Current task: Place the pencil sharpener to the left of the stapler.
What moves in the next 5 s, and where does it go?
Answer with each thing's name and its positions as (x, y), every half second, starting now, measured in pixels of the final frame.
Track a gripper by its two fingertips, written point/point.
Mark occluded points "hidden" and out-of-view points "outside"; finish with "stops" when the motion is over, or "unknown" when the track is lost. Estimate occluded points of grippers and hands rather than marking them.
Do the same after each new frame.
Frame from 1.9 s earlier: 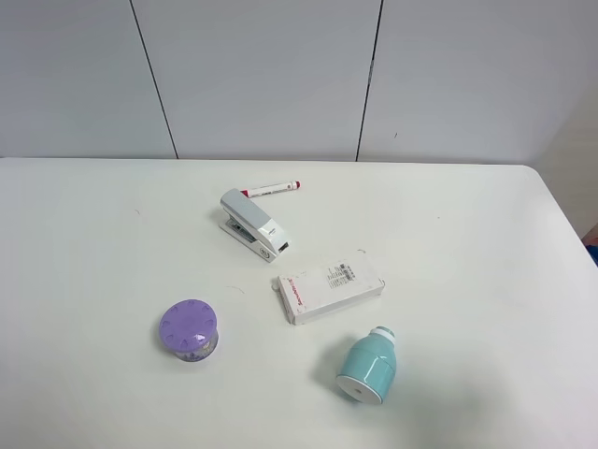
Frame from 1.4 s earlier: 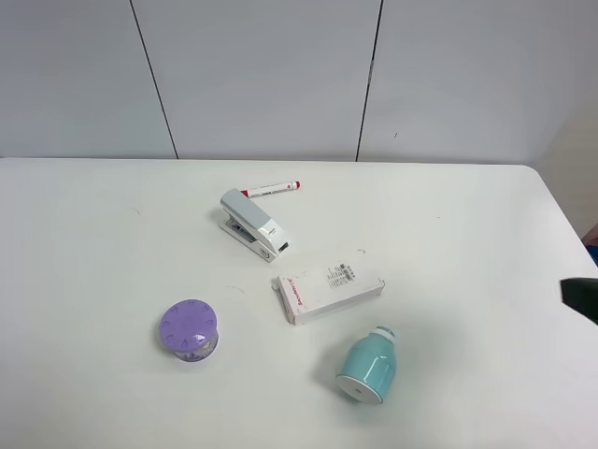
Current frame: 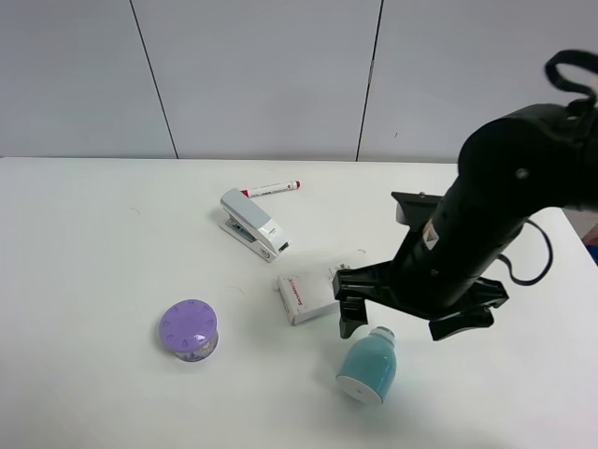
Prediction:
black robot gripper: (346, 337)/(435, 339) (350, 355)/(438, 368) (350, 363)/(436, 384) (346, 356)/(429, 379) (341, 357)/(422, 381) (336, 363)/(416, 387) (334, 363)/(414, 387) (333, 360)/(411, 384) (331, 359)/(407, 383) (328, 359)/(397, 382) (335, 365)/(392, 381)

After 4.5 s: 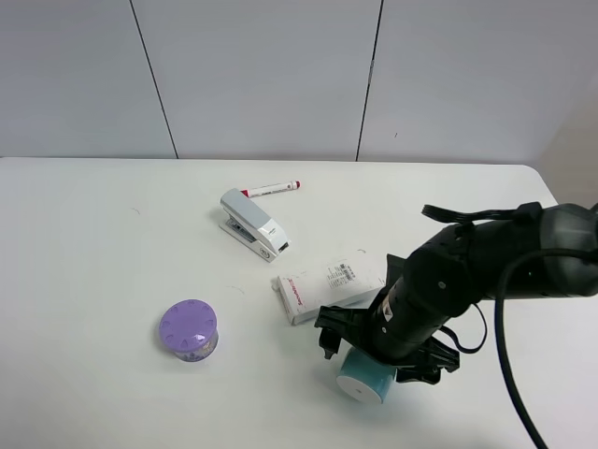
teal pencil sharpener: (368, 367) (365, 368) (362, 368) (360, 365) (364, 372) (368, 377) (371, 378) (369, 377) (367, 378) (364, 380) (363, 382)
black robot gripper: (328, 358)/(397, 382) (335, 365)/(392, 381) (334, 364)/(389, 380) (333, 360)/(388, 376) (336, 366)/(392, 381) (339, 373)/(395, 385) (341, 381)/(403, 393) (337, 378)/(401, 390) (331, 381)/(394, 391) (327, 384)/(391, 395) (326, 388)/(391, 400)

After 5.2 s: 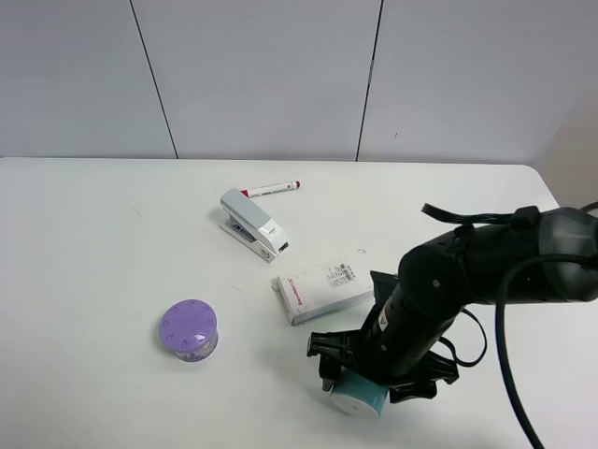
teal pencil sharpener: (363, 383) (362, 383) (362, 384) (349, 352) (337, 320) (312, 269) (267, 231) (250, 234) (241, 241) (238, 247) (234, 253)
black robot gripper: (326, 390)/(392, 402) (331, 390)/(389, 400) (331, 391)/(389, 399) (321, 358)/(378, 364) (310, 326)/(368, 328) (284, 278)/(343, 271) (242, 244)/(294, 224) (229, 252)/(276, 225) (222, 259)/(267, 231) (220, 267)/(263, 236) (217, 272)/(259, 242)

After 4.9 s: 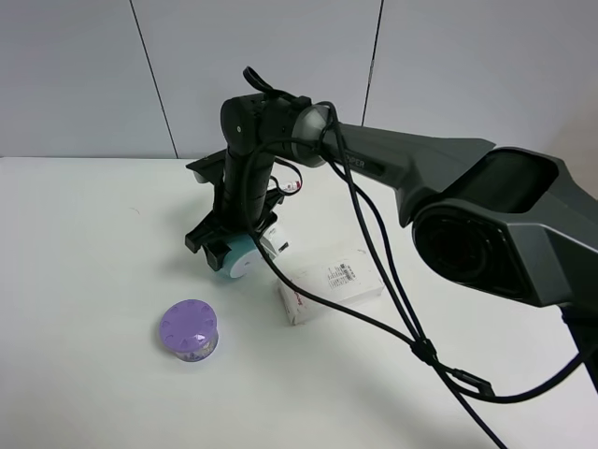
black robot gripper: (216, 270)/(259, 240) (219, 278)/(260, 248) (214, 272)/(256, 241) (210, 268)/(253, 238) (215, 276)/(257, 245) (215, 279)/(258, 246) (208, 278)/(260, 243) (205, 239)/(268, 206) (228, 124)/(296, 102) (327, 110)/(403, 101) (497, 190)/(584, 194)

